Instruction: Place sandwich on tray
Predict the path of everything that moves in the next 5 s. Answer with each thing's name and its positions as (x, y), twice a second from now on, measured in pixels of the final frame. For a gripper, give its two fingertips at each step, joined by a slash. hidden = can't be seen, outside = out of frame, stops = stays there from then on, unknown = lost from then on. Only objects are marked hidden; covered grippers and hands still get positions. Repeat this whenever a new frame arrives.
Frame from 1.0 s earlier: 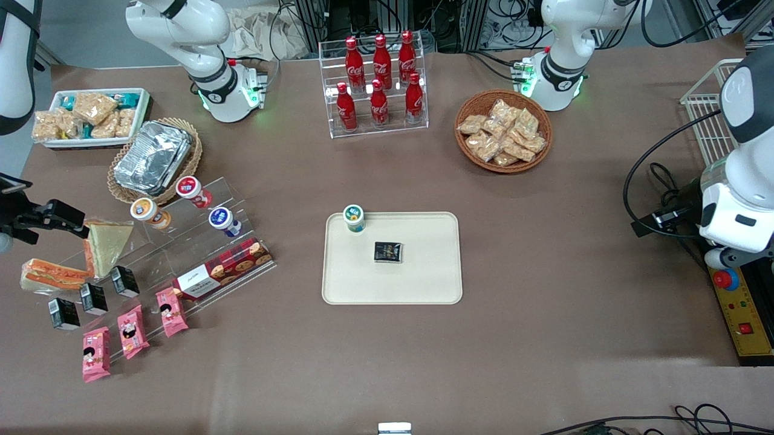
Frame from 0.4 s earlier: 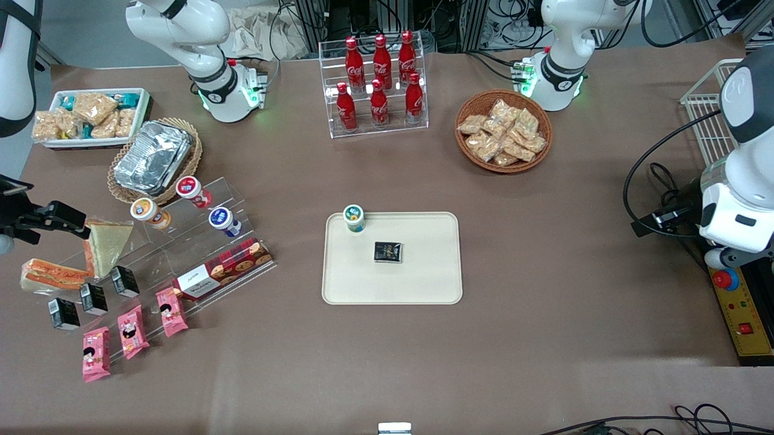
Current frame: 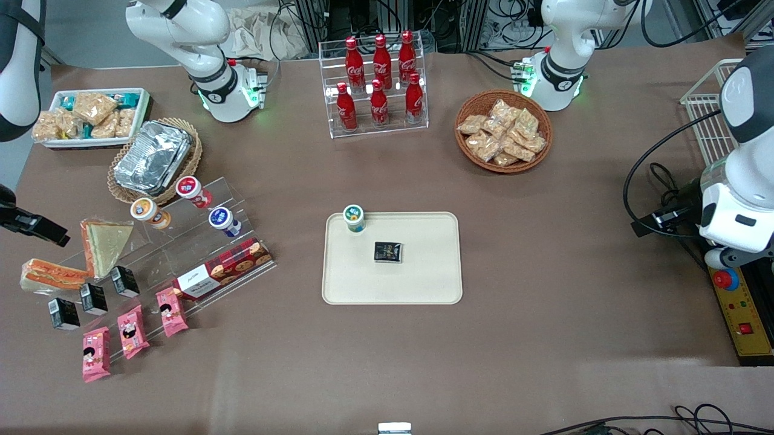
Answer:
wrapped triangular sandwich: (54, 277) (54, 277) (54, 277) (54, 277) (54, 277) (56, 279) (64, 285) (71, 291) (109, 294) (190, 291) (273, 287)
left gripper: (65, 245)/(68, 234) (17, 252)/(21, 244) (20, 273)/(13, 235) (25, 291)/(31, 252) (37, 293)/(44, 258) (45, 291)/(50, 268) (56, 294)/(62, 276) (67, 298)/(73, 283) (108, 294)/(115, 281) (190, 282)/(196, 266) (277, 276)/(286, 257)

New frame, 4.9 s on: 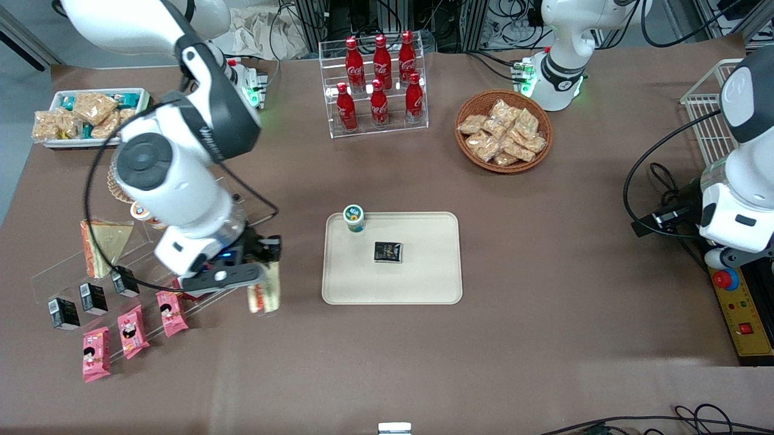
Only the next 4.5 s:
wrapped triangular sandwich: (264, 288) (330, 286) (382, 290) (392, 296) (391, 292) stops
left gripper: (269, 275)/(277, 255) (327, 277)/(339, 268) (375, 285)/(387, 275) (380, 295)/(391, 286) (380, 294)/(391, 284) (381, 293)/(392, 282) (372, 294)/(385, 277) (314, 291)/(327, 271) (228, 269)/(236, 251) (166, 254)/(171, 237)

